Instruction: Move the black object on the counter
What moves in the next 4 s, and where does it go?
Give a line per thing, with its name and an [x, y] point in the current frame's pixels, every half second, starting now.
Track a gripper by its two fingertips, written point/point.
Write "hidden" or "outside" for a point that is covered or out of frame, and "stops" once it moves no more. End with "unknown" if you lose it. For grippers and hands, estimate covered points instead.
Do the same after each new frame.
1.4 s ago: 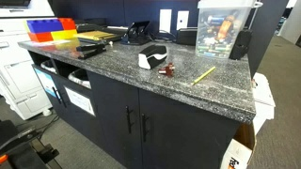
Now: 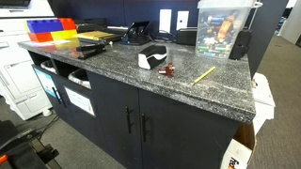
black and white electric stapler: [153, 56] [153, 56] [153, 56] [153, 56] [153, 55] [144, 50] [124, 51] [120, 52] [120, 52]
black robot gripper: outside [130, 19]/[146, 21] [142, 37]/[163, 40] [148, 49]/[162, 54] [148, 49]/[157, 54] [138, 44]/[147, 48] [118, 45]/[127, 49] [111, 45]/[126, 49] [110, 28]/[129, 30]

